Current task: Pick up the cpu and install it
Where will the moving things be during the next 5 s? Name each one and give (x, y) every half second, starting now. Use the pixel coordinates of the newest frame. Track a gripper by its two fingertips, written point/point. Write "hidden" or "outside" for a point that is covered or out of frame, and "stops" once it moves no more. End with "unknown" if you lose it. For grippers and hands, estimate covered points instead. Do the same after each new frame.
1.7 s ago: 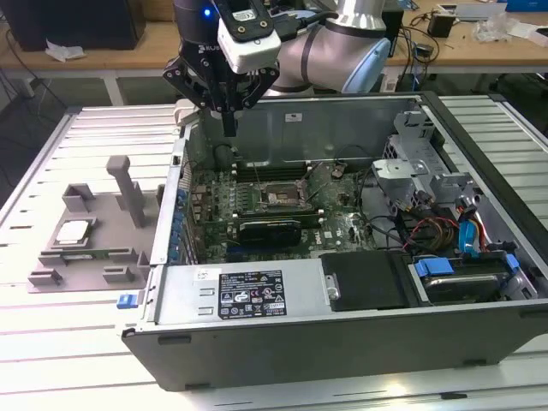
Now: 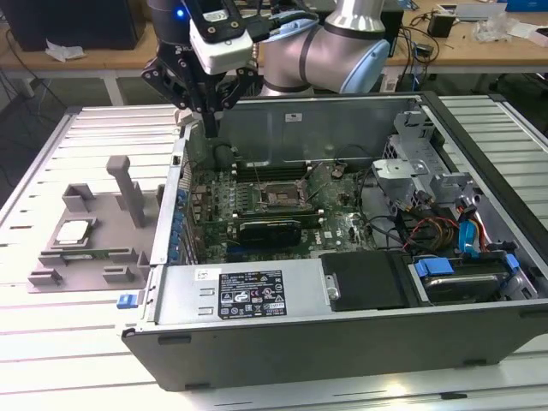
gripper: (213, 134)/(213, 134) (204, 134)/(203, 134) (197, 134)/(197, 134) (193, 134)/(193, 134) (186, 134)/(186, 134) (180, 134)/(180, 134) (172, 135)/(172, 134) (166, 135)/(166, 135) (154, 135)/(153, 135) (141, 135)/(141, 135) (127, 135)/(126, 135)

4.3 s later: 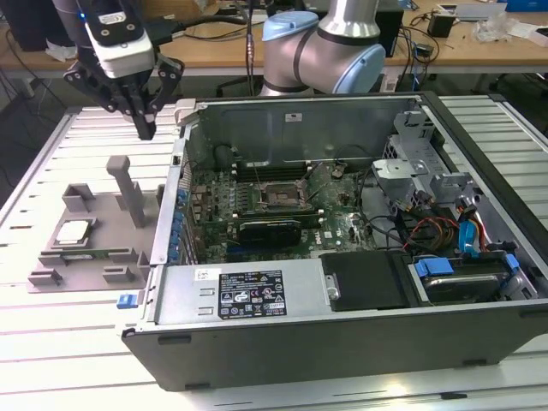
gripper: (149, 135)/(148, 135) (133, 135)/(132, 135) (120, 136)/(120, 136) (110, 136)/(110, 136) (98, 136)/(98, 136) (84, 136)/(84, 136) (72, 138)/(71, 138) (62, 142)/(61, 142) (54, 145)/(54, 145) (44, 149)/(43, 149) (38, 152)/(37, 152)

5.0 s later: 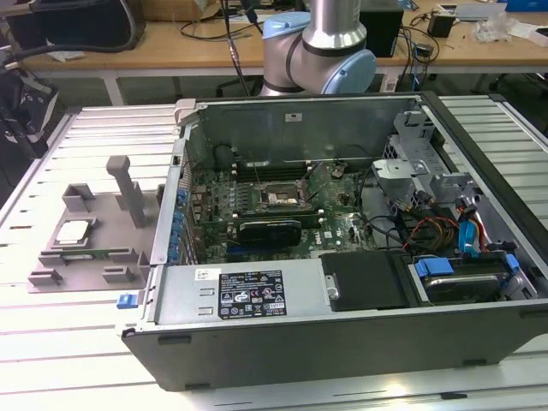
gripper: (38, 152)/(37, 152) (32, 156)/(31, 156) (37, 163)/(37, 163) (43, 167)/(42, 167) (43, 167)/(42, 167) (43, 167)/(42, 167) (43, 167)/(43, 167) (43, 167)/(43, 167) (43, 167)/(43, 167) (47, 174)/(47, 174) (51, 181)/(51, 181)

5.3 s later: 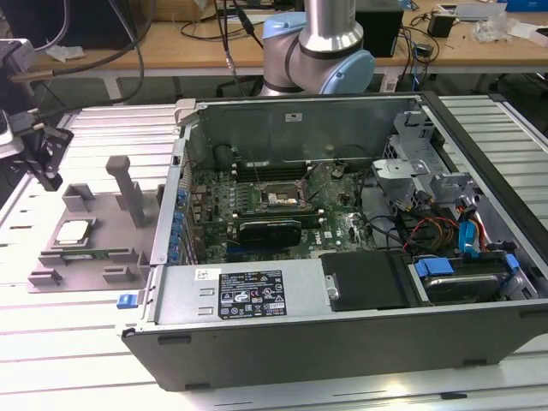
gripper: (53, 185)/(53, 185) (55, 189)/(55, 189) (57, 192)/(56, 192) (58, 196)/(58, 196) (60, 199)/(59, 199) (62, 204)/(62, 204) (62, 209)/(62, 209) (63, 215)/(63, 215) (66, 220)/(65, 220) (68, 224)/(67, 224) (69, 228)/(69, 228)

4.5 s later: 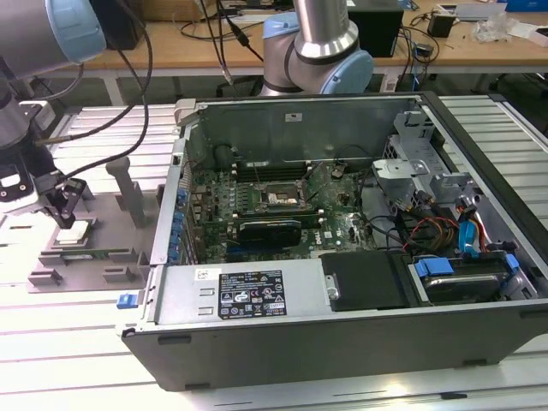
gripper: (68, 224)/(67, 224) (69, 228)/(69, 228) (69, 228)/(69, 228) (75, 228)/(63, 228) (83, 227)/(53, 227) (85, 227)/(51, 227) (87, 230)/(53, 229) stops

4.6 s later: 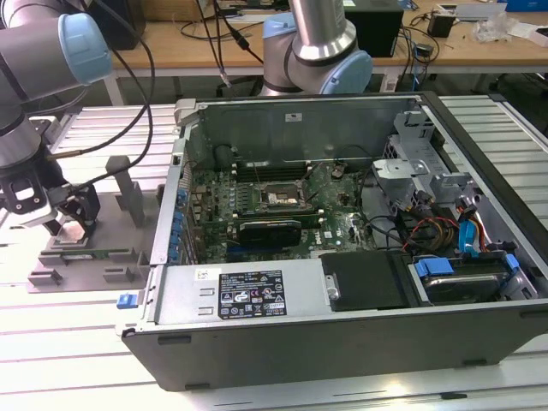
square silver CPU: (73, 231) (73, 231) (73, 231) (73, 231) (73, 231) (73, 231) (72, 231) (71, 229) (69, 226) (67, 224) (65, 222)

